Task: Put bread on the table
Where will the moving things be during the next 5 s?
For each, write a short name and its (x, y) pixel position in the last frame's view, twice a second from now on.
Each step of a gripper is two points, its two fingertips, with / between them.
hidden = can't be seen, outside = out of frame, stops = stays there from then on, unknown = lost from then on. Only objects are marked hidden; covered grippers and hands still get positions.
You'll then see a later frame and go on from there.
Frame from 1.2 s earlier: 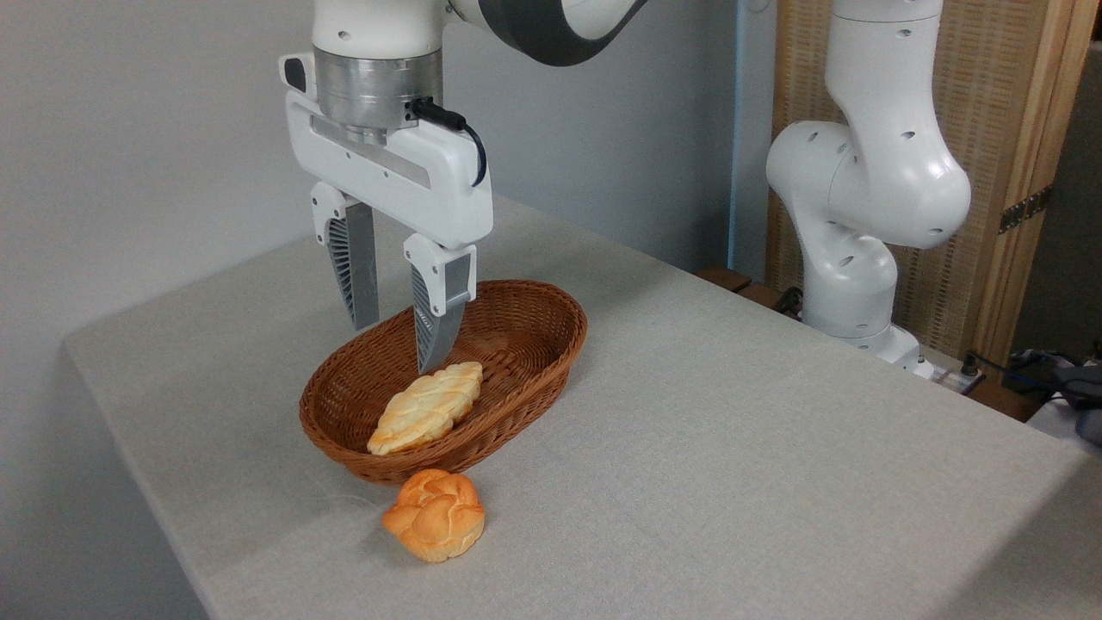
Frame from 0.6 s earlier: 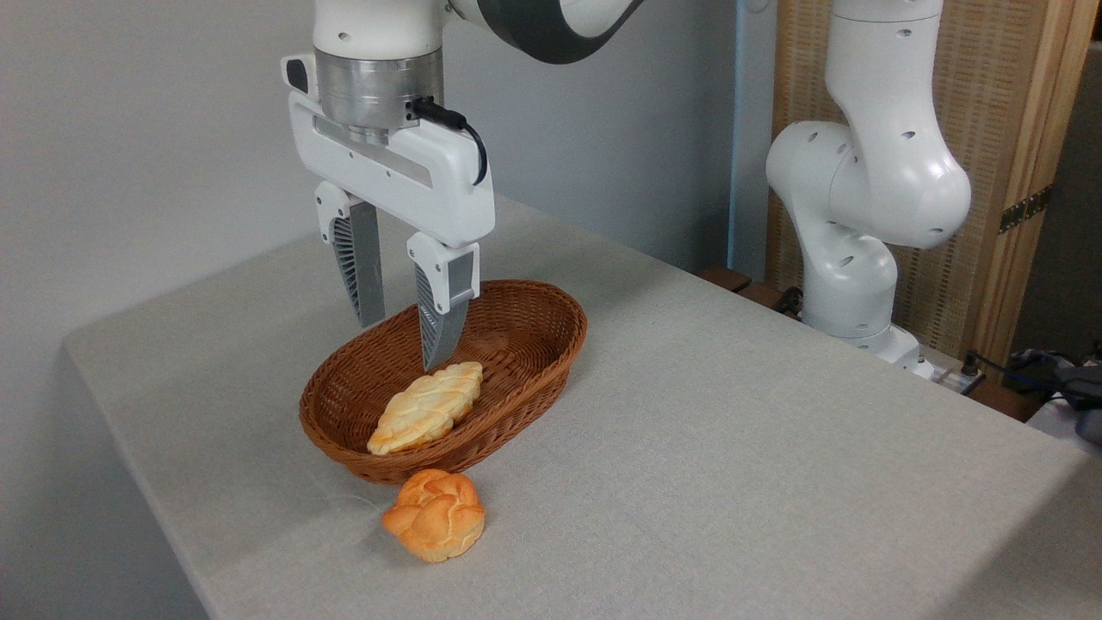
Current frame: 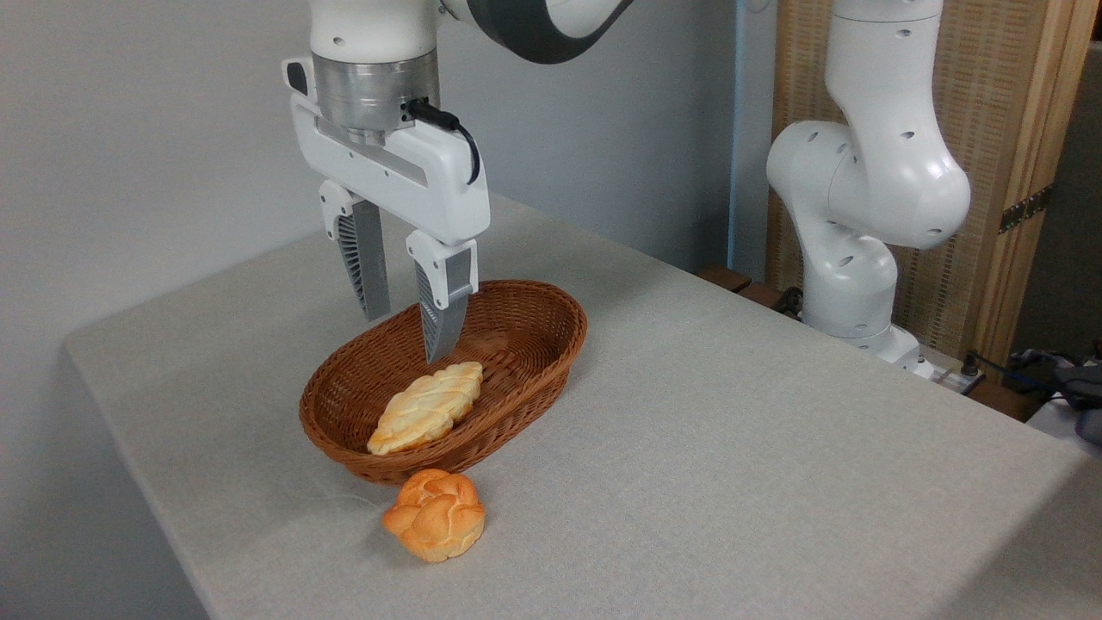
long braided bread loaf: (425, 406) (423, 407) (420, 408) (417, 406) (412, 402) (408, 398) (438, 413) (468, 429) (501, 449) (535, 492) (520, 533)
robot gripper: (375, 319)/(434, 363) (389, 349)/(440, 390) (402, 380)/(446, 416) (409, 398)/(445, 430) (408, 398)/(435, 425) (406, 398)/(425, 420) (433, 411)/(458, 434) (460, 424)/(491, 449) (491, 442)/(526, 468) (521, 473)/(563, 506) (487, 451)/(549, 505)

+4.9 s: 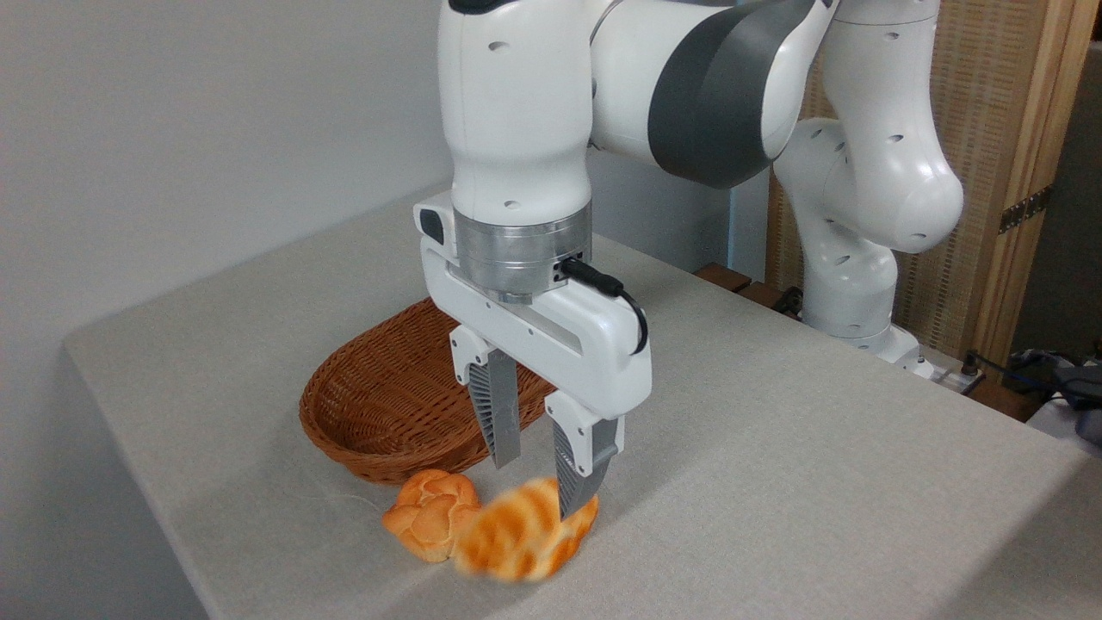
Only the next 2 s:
long braided bread loaf: (525, 529) (498, 549) (494, 549) stops
robot gripper: (504, 465)/(568, 518) (415, 396)/(472, 453) (402, 369)/(458, 423) (390, 342)/(444, 393) (377, 315)/(430, 363)

